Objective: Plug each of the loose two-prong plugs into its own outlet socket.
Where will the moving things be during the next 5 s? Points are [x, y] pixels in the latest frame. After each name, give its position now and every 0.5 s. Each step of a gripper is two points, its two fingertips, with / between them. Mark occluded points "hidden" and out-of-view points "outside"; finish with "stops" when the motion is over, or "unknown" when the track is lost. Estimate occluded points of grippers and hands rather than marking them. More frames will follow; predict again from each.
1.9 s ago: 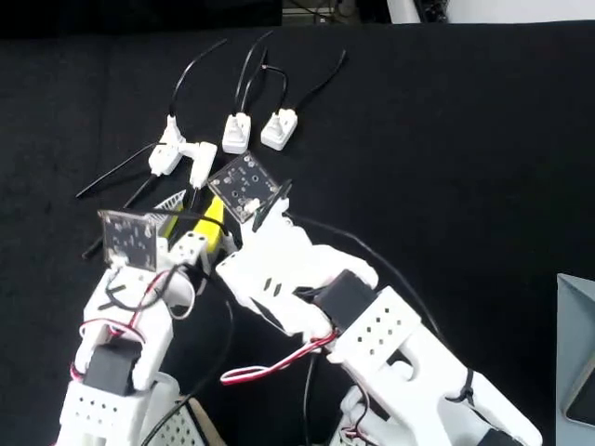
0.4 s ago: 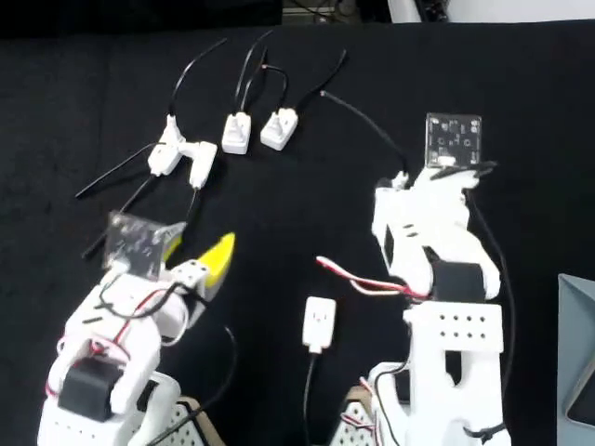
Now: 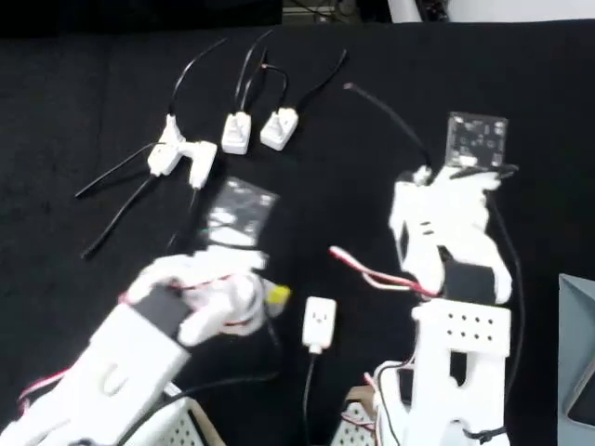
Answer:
white outlet socket with black cord: [319, 323] [319, 323] [292, 294] [297, 294] [294, 293] [283, 292] [280, 292] [264, 279] [245, 263] [233, 253] [233, 251]
white two-prong plug with black cord: [422, 178] [427, 183] [427, 183] [427, 183] [427, 183] [427, 183] [427, 183] [422, 184] [417, 186] [390, 188] [327, 194]
left gripper: [288, 293]/[258, 282] [324, 316]/[308, 310] [253, 266]/[242, 262] [270, 252]/[256, 249] [289, 278]/[277, 275] [276, 274]/[264, 271] [298, 295]/[269, 283] [284, 289]/[255, 274] [260, 275]/[235, 258] [231, 246]/[207, 232] [196, 211]/[167, 205]
right gripper: [409, 176]/[429, 178] [414, 180]/[433, 183] [414, 180]/[433, 183] [414, 180]/[433, 183] [414, 180]/[433, 183] [414, 180]/[433, 183] [414, 180]/[433, 183] [409, 182]/[429, 184] [404, 184]/[423, 185] [378, 188]/[397, 187] [316, 197]/[334, 191]

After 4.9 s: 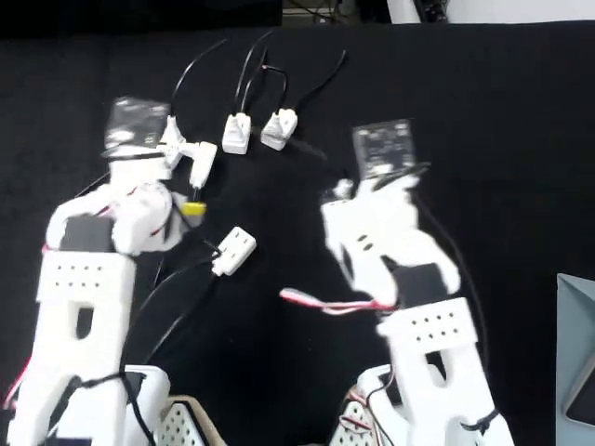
white outlet socket with black cord: [233, 251] [233, 251] [233, 251] [233, 251] [232, 250] [236, 256] [243, 265] stops
white two-prong plug with black cord: [343, 191] [266, 207] [236, 226] [238, 224] [238, 222] [243, 228] [245, 225] [234, 234] [235, 243] [239, 253] [243, 260]
left gripper: [204, 206]/[175, 199] [165, 230]/[136, 228] [147, 233]/[119, 233] [145, 230]/[117, 230] [144, 229]/[117, 230] [144, 229]/[117, 230] [152, 228]/[125, 229] [183, 208]/[149, 209] [213, 204]/[171, 205] [234, 218]/[184, 212] [214, 211]/[159, 213]
right gripper: [332, 193]/[351, 189] [256, 211]/[273, 202] [230, 234]/[244, 223] [231, 232]/[245, 221] [231, 230]/[245, 219] [235, 236]/[250, 225] [237, 233]/[252, 222] [225, 240]/[242, 229] [226, 248]/[242, 237] [231, 256]/[246, 244] [233, 261]/[248, 249]

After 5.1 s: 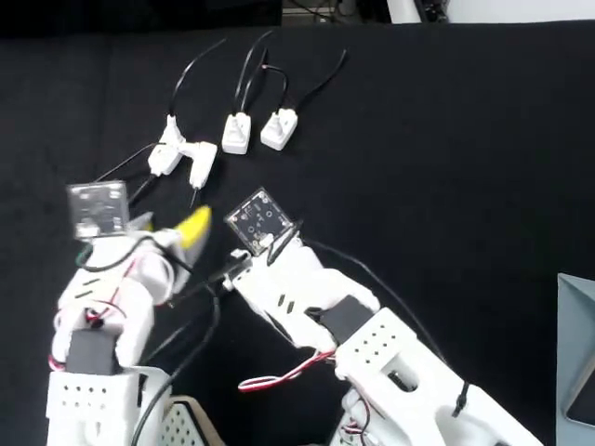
white outlet socket with black cord: [244, 267] [244, 267] [244, 265] [244, 265] [244, 265] [244, 265] [244, 267] [247, 269] [252, 271] [255, 272] [259, 273]
white two-prong plug with black cord: [244, 261] [257, 253] [258, 241] [258, 237] [247, 236] [255, 234] [254, 241] [258, 248] [262, 254] [258, 251] [255, 249]
left gripper: [208, 207]/[152, 213] [165, 201]/[113, 220] stops
right gripper: [233, 262]/[248, 250] [248, 258]/[263, 246] [250, 248]/[265, 236] [251, 244]/[266, 232] [240, 243]/[255, 231] [247, 242]/[262, 230] [247, 248]/[262, 235] [250, 254]/[265, 242] [255, 260]/[271, 248] [253, 259]/[271, 246] [251, 258]/[272, 244]

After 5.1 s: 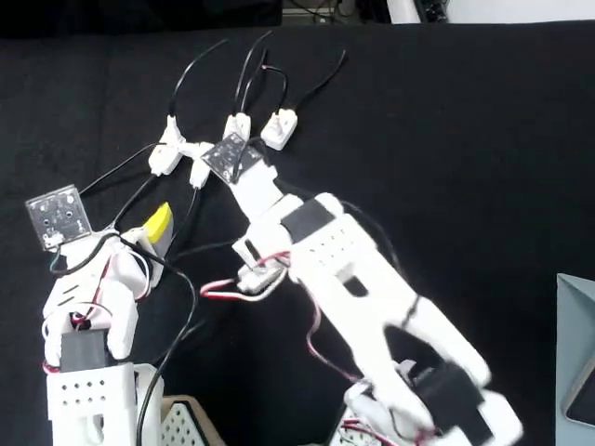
white outlet socket with black cord: [259, 273] [259, 270] [259, 270] [221, 229] [219, 225] [210, 223] stops
white two-prong plug with black cord: [254, 248] hidden hidden [222, 207] [211, 203] [194, 202] stops
left gripper: [167, 203]/[115, 222] [139, 202]/[97, 222] [125, 198]/[85, 220] [125, 198]/[85, 220] [125, 198]/[85, 219] [133, 199]/[90, 220] [153, 217]/[112, 233] [161, 229]/[120, 242] [165, 238]/[124, 249] [169, 247]/[128, 256] [169, 247]/[128, 256]
right gripper: [250, 257]/[272, 243] [262, 260]/[282, 247] [260, 260]/[278, 247] [216, 216]/[233, 203] [266, 219]/[290, 207] [303, 230]/[327, 222] [324, 244]/[342, 240] [331, 264]/[347, 261] [337, 286]/[350, 282] [342, 308]/[353, 304] [342, 308]/[353, 304]

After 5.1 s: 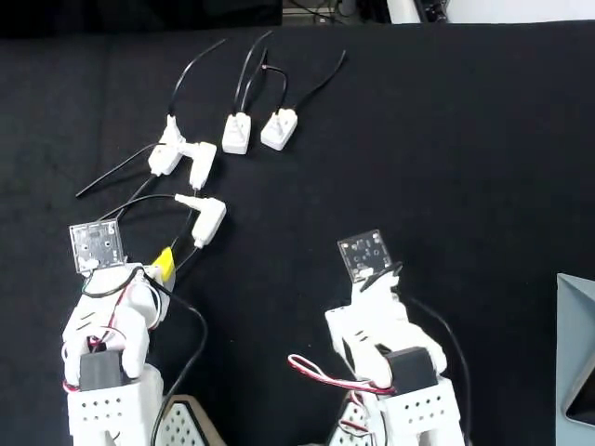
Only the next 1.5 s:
left gripper: [169, 247]/[128, 256] [167, 291]/[138, 292] stops

